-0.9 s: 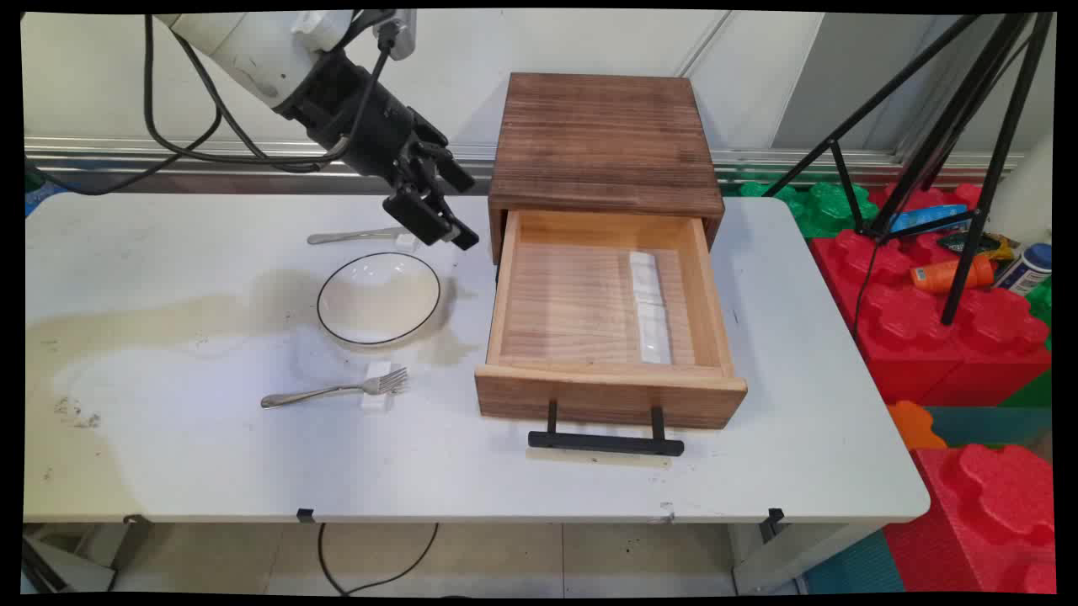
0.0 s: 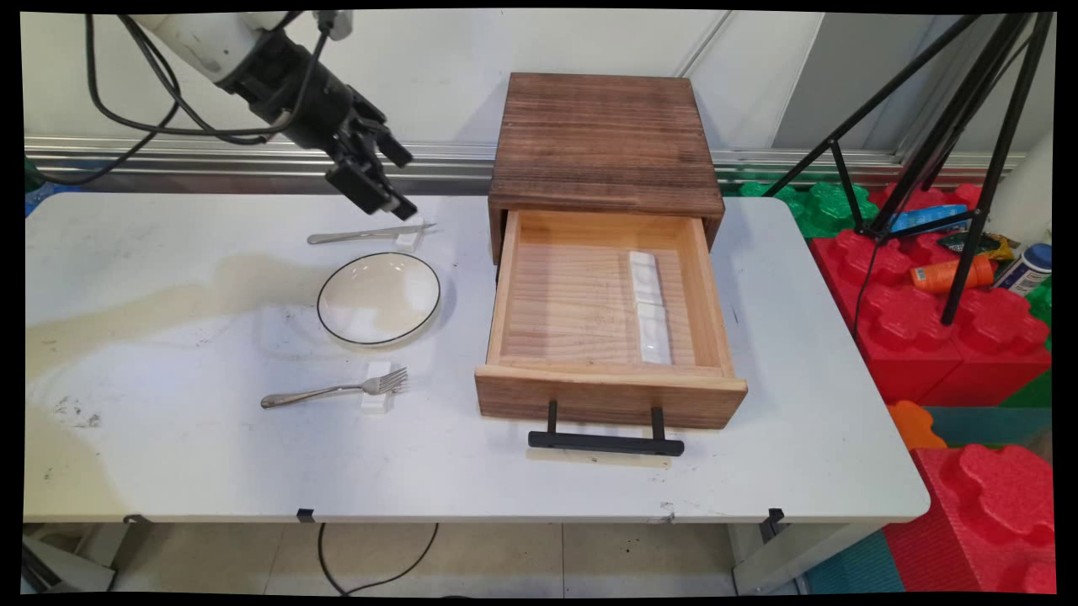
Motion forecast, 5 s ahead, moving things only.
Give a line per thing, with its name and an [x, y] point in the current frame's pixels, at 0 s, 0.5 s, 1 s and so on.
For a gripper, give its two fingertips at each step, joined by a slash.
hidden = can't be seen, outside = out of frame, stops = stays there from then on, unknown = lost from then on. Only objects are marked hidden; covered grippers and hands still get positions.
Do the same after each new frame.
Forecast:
silver table knife: [371, 232] [371, 232] [371, 232] [371, 232] [371, 232] [371, 232] [371, 232] [369, 228] [359, 210] [355, 182] [380, 145]
black robot gripper: [411, 212]/[408, 160] [382, 199]/[374, 151] [371, 202]/[365, 156] [366, 209]/[363, 166] [373, 223]/[374, 182] [378, 234]/[383, 196] [381, 240]/[386, 210] [384, 233]/[386, 225] [376, 214]/[378, 206] [374, 186]/[375, 179] [398, 151]/[400, 144]

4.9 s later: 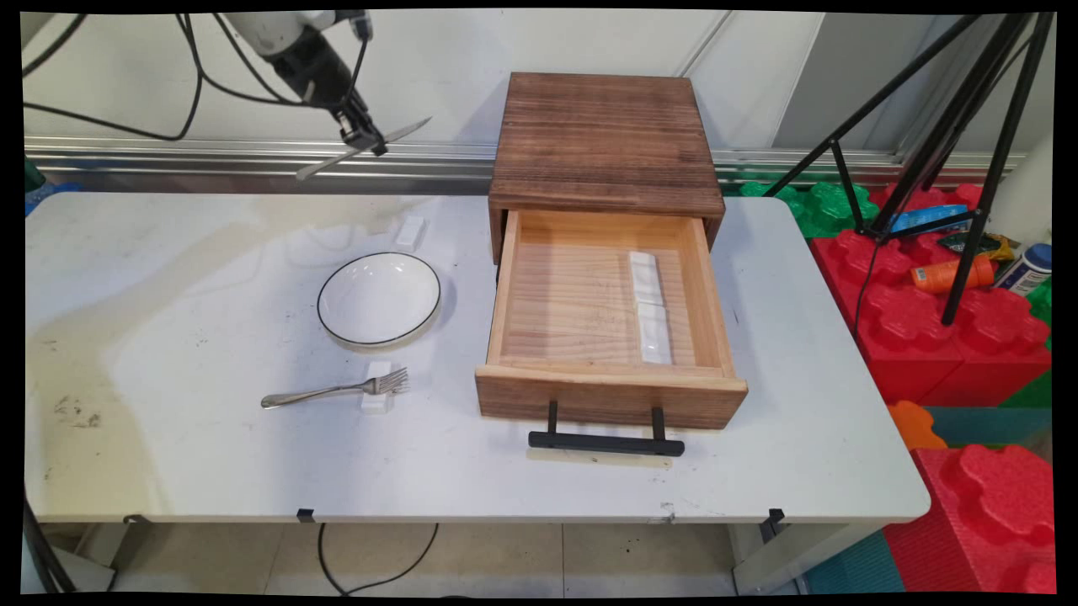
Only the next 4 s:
silver table knife: [362, 148] [428, 138] [494, 128] [574, 145] [619, 176] [632, 215] [620, 250] [609, 267] [598, 275]
black robot gripper: [381, 153]/[382, 146] [445, 144]/[446, 136] [509, 135]/[510, 125] [590, 152]/[591, 142] [634, 185]/[636, 175] [648, 223]/[650, 215] [637, 256]/[638, 248] [624, 275]/[626, 267] [616, 285]/[618, 275]

